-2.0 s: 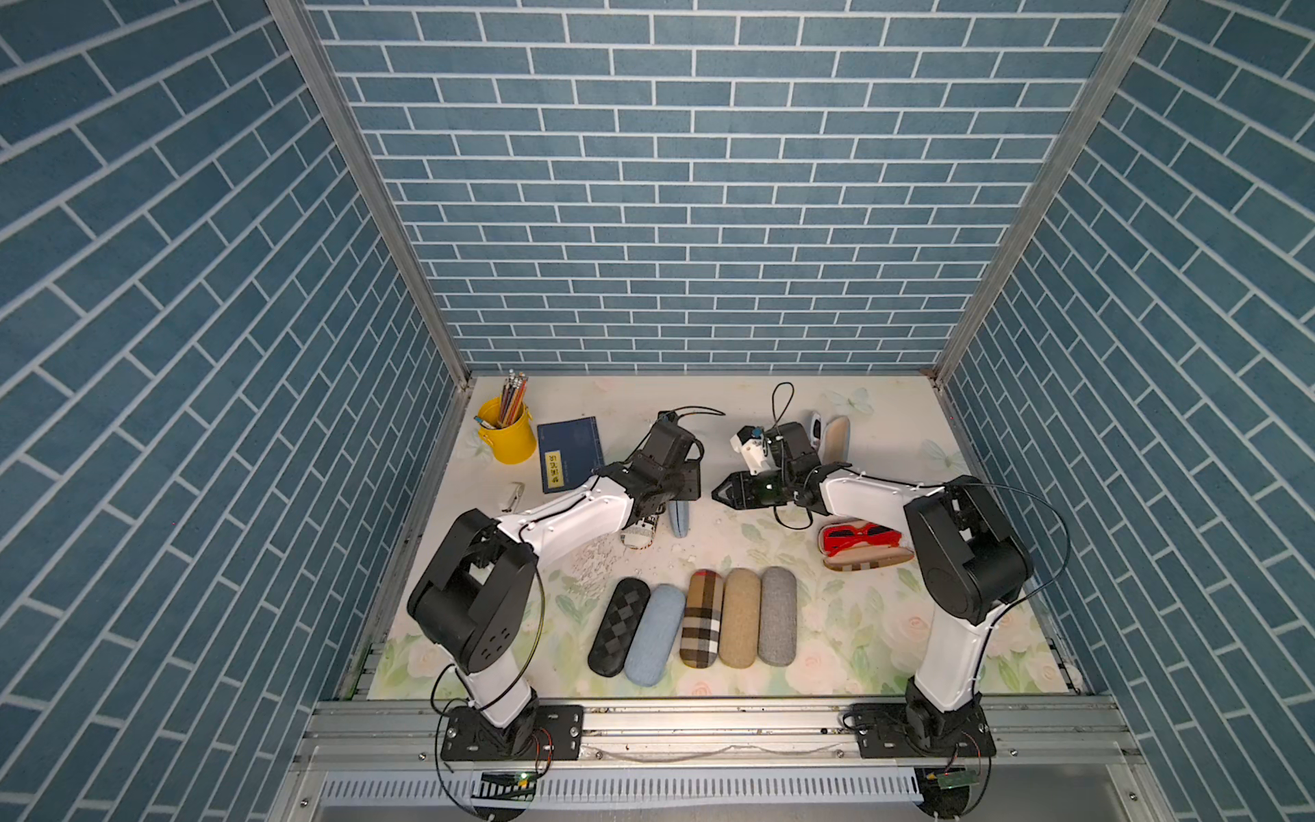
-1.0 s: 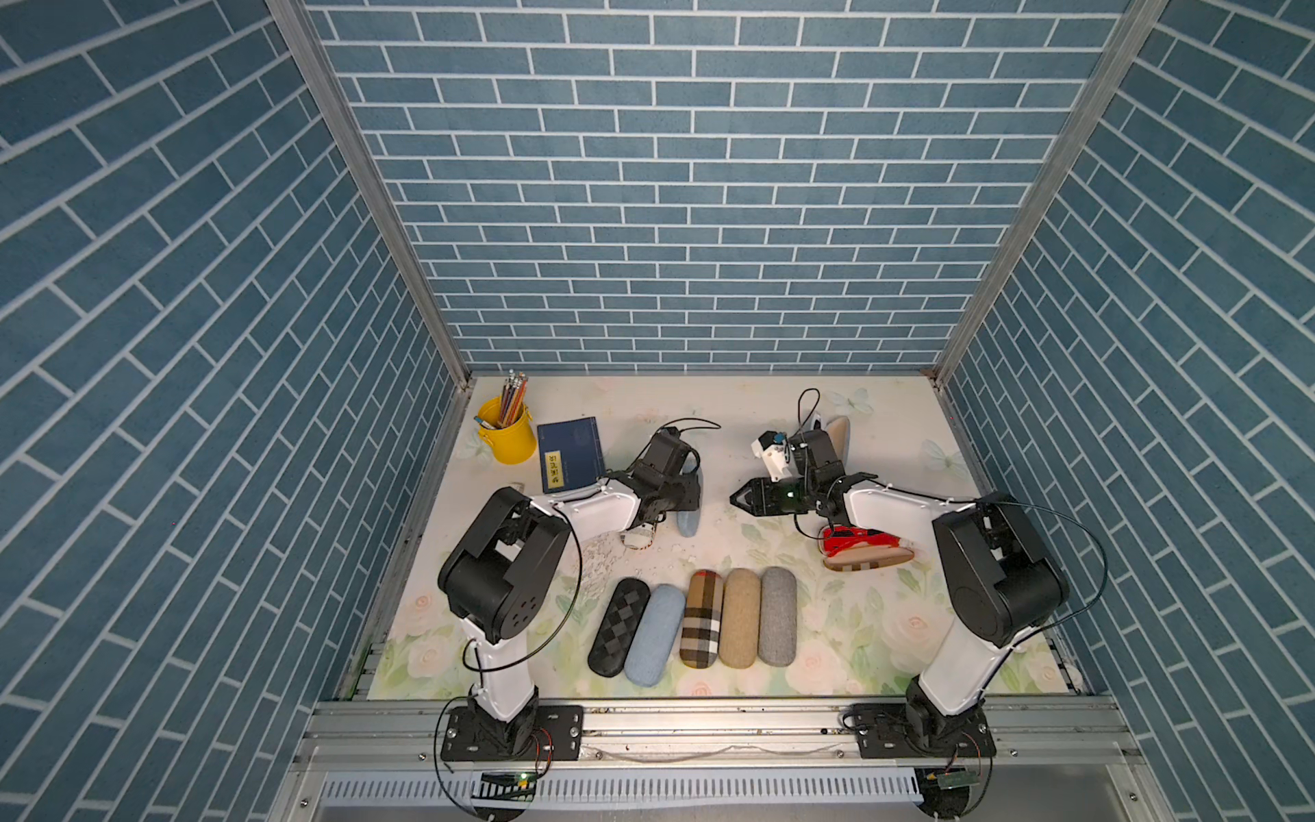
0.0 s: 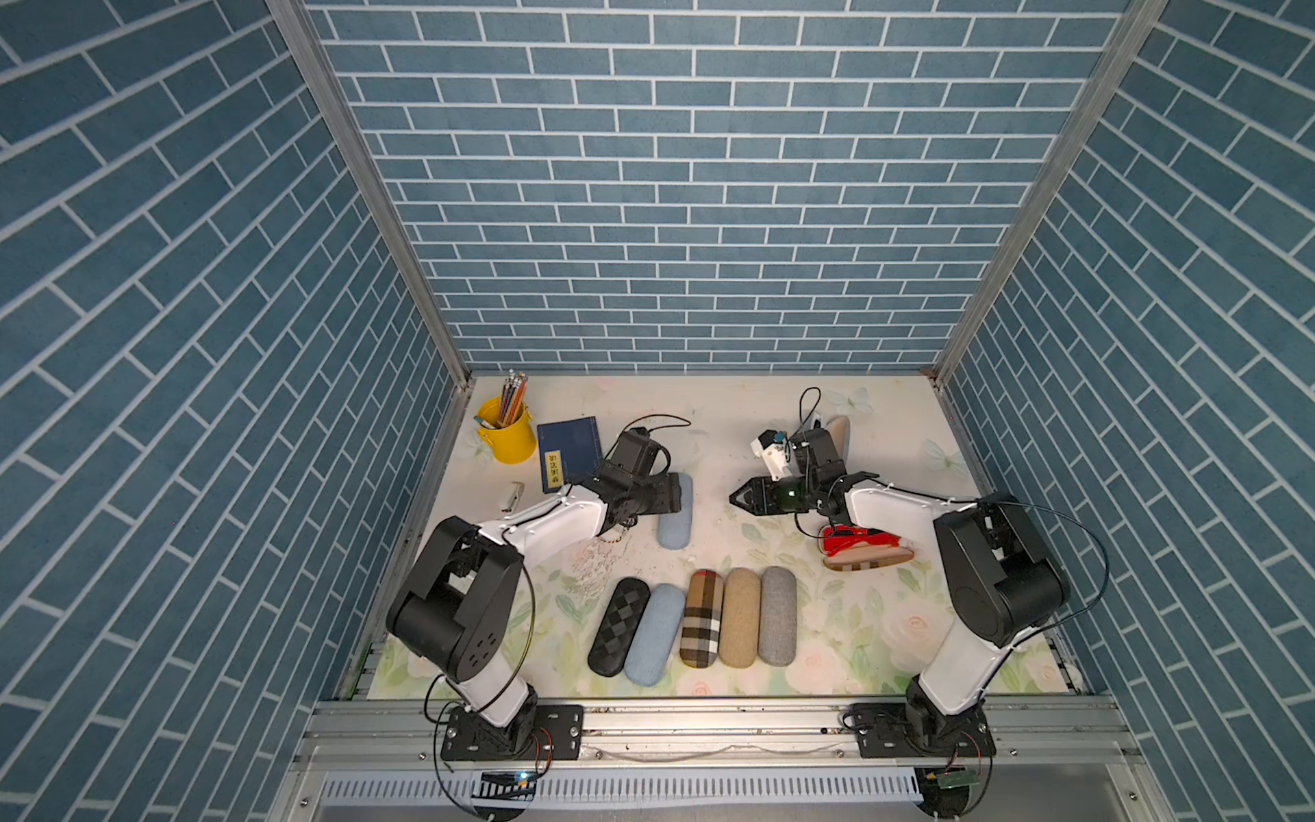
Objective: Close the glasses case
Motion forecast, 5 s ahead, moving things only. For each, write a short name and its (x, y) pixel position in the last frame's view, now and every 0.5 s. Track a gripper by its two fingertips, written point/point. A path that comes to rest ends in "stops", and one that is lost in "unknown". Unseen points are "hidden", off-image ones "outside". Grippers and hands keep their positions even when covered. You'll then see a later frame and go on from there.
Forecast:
light blue case with white sunglasses: (826, 444) (826, 444) (826, 444) (826, 444) (826, 444) (826, 444) (814, 447) (800, 452) (781, 461) (764, 486) (751, 508)
robot's left gripper: (645, 495)/(680, 493) (588, 499)/(605, 494) (592, 516)/(607, 513) (609, 508)/(626, 506) (610, 503)/(630, 501) (635, 474)/(677, 474) (650, 473)/(697, 478) (645, 476)/(693, 481) (644, 479)/(694, 484) (650, 495)/(698, 498) (672, 512)/(717, 512)
robot's right gripper: (732, 498)/(745, 498) (736, 509)/(749, 508) (733, 508)/(746, 506) (733, 508)/(746, 506) (778, 483)/(793, 485) (839, 449)/(857, 454) (839, 457)/(854, 460) (824, 458)/(829, 459) (805, 470)/(810, 470) (789, 496)/(795, 496) (777, 512)/(784, 512)

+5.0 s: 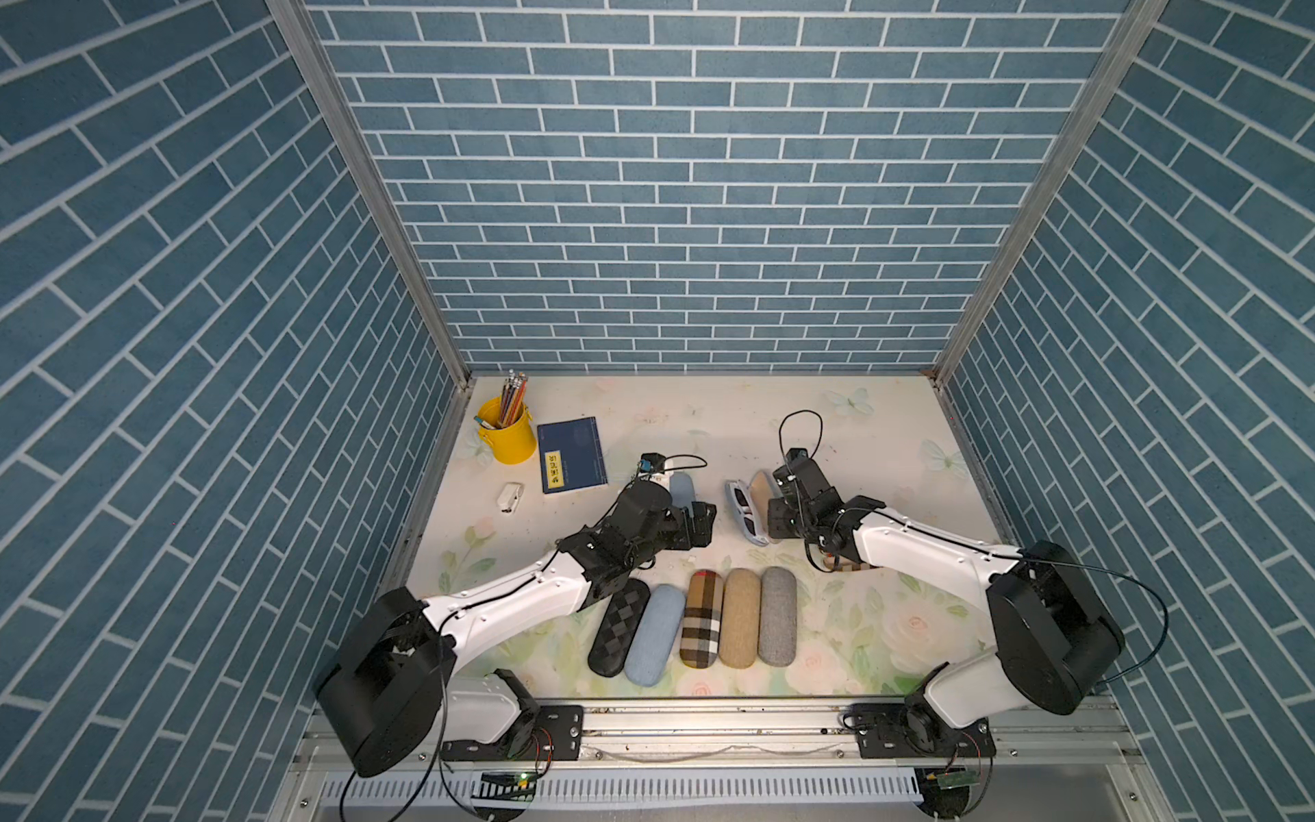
robot's left gripper: (670, 509)/(715, 510) (692, 520)/(735, 520) (706, 517)/(735, 515) (719, 518)/(736, 516) stops
robot's right gripper: (777, 512)/(784, 512) (757, 507)/(771, 508) (764, 497)/(784, 498) (786, 496)/(798, 498) (774, 504)/(783, 504) (773, 505)/(782, 505) (767, 517)/(774, 517) (764, 520)/(769, 520) (759, 517)/(765, 517) (751, 513)/(756, 513) (743, 510)/(749, 509)

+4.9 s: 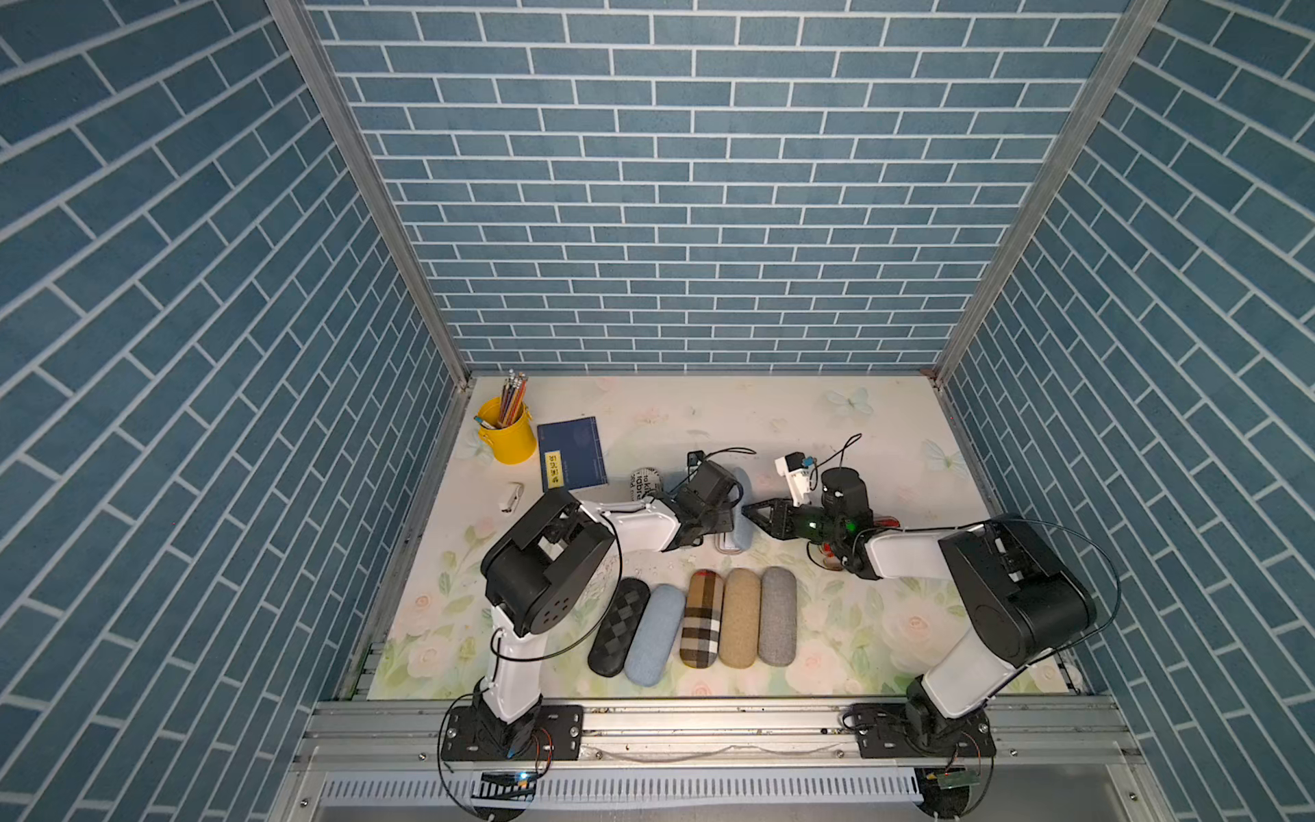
plaid case with red sunglasses: (863, 543) (863, 543) (863, 543) (863, 543) (863, 543) (863, 543) (863, 543) (861, 543) (851, 540) (835, 536) (804, 518)
robot's left gripper: (718, 512)/(720, 512) (715, 511)/(716, 511) (709, 500)/(719, 498) (707, 480)/(726, 476) (693, 484)/(733, 480) (726, 501)/(775, 513) (723, 497)/(773, 513) (720, 500)/(771, 517) (707, 495)/(757, 509) (686, 496)/(734, 504) (674, 498)/(722, 503)
robot's right gripper: (744, 511)/(749, 510) (735, 501)/(742, 500) (723, 504)/(730, 503) (717, 512)/(726, 511) (776, 487)/(797, 489) (844, 533)/(880, 549) (859, 550)/(894, 573) (858, 562)/(884, 583) (860, 563)/(873, 571) (841, 548)/(852, 553) (813, 523)/(823, 526)

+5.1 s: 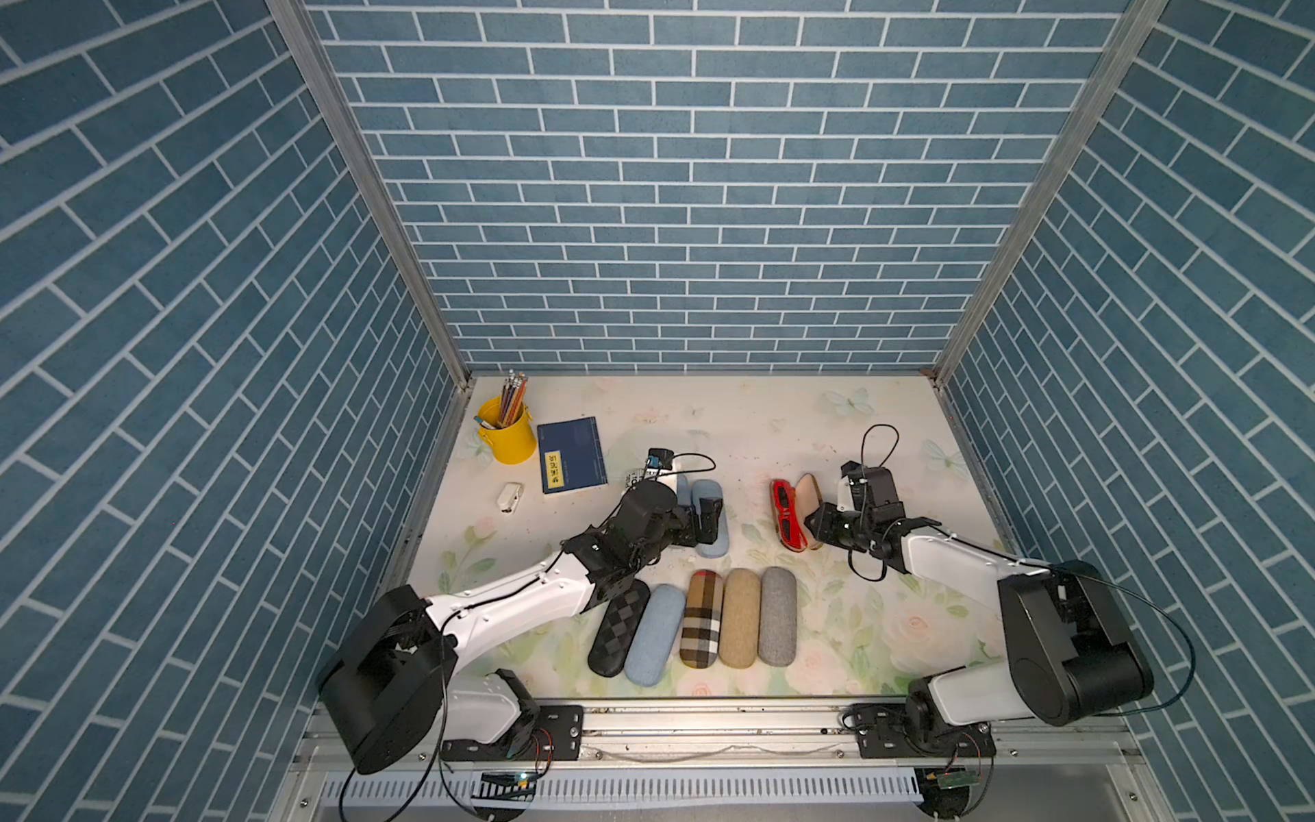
plaid case with red sunglasses: (797, 514) (775, 512) (766, 513) (766, 514) (771, 514) (777, 514) (776, 514) (771, 514) stops
robot's left gripper: (673, 497)/(721, 502) (680, 504)/(726, 509) (695, 510)/(739, 514) (714, 517)/(754, 518) (738, 517)/(767, 517) (746, 514)/(768, 514) (747, 509)/(761, 509) (746, 508)/(752, 508) stops
robot's right gripper: (807, 521)/(816, 524) (785, 518)/(795, 521) (772, 514)/(786, 518) (771, 496)/(790, 501) (791, 481)/(808, 485) (798, 490)/(814, 494) (801, 493)/(817, 497) (795, 501)/(809, 504) (792, 509)/(805, 511) (789, 507)/(797, 508) (777, 512)/(784, 514)

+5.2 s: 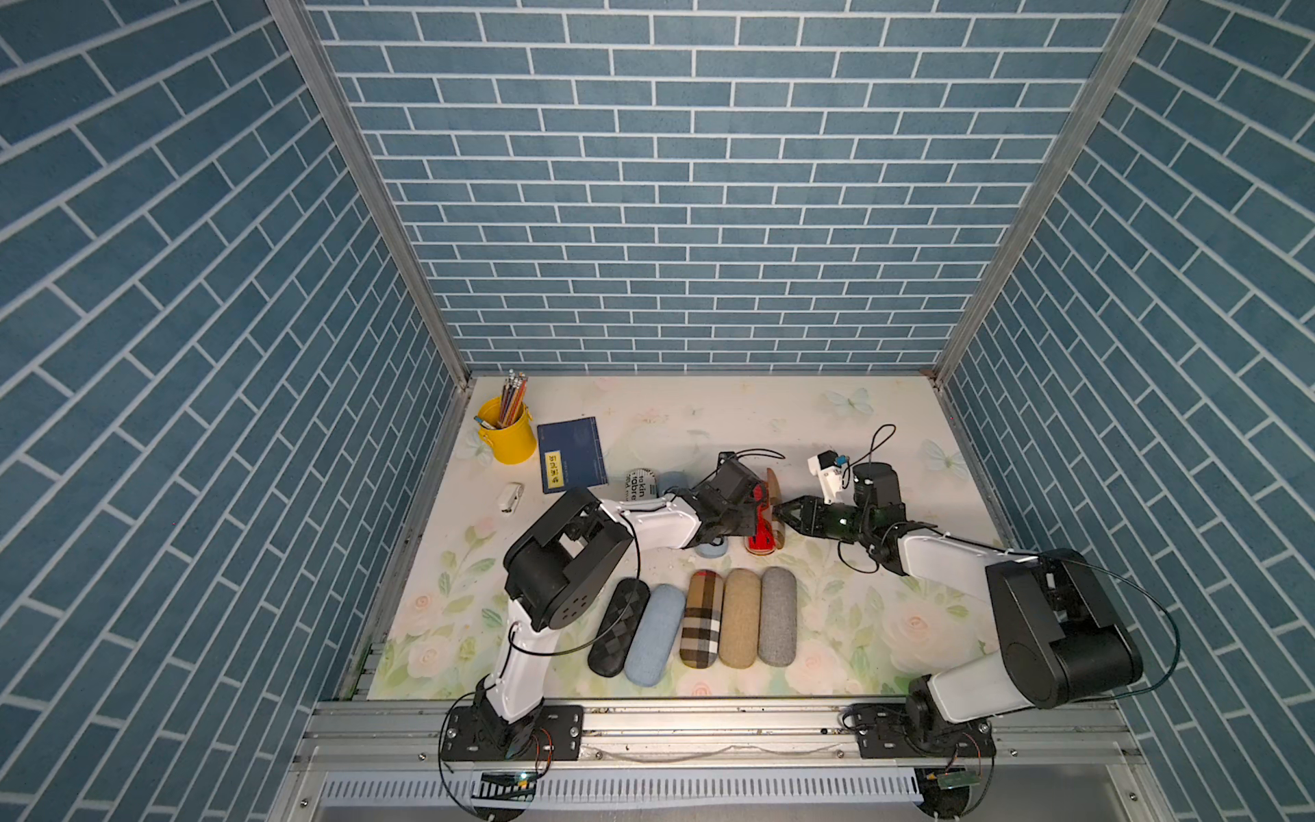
plaid case with red sunglasses: (764, 512) (760, 512) (747, 514) (729, 514) stops
robot's left gripper: (743, 516)/(748, 516) (739, 515)/(743, 515) (726, 513)/(740, 512) (730, 495)/(748, 493) (632, 473)/(654, 464) (606, 576)/(623, 567) (612, 615)/(632, 606) (606, 615)/(628, 604) (578, 585)/(613, 563) (492, 546)/(544, 518) (452, 528)/(502, 499)
robot's right gripper: (774, 510)/(782, 512) (764, 506)/(771, 507) (750, 509)/(756, 510) (740, 515)/(747, 515) (753, 509)/(765, 509) (791, 572)/(806, 574) (784, 598)/(798, 599) (777, 598)/(793, 598) (803, 546)/(838, 553) (887, 504)/(942, 522) (884, 479)/(938, 490)

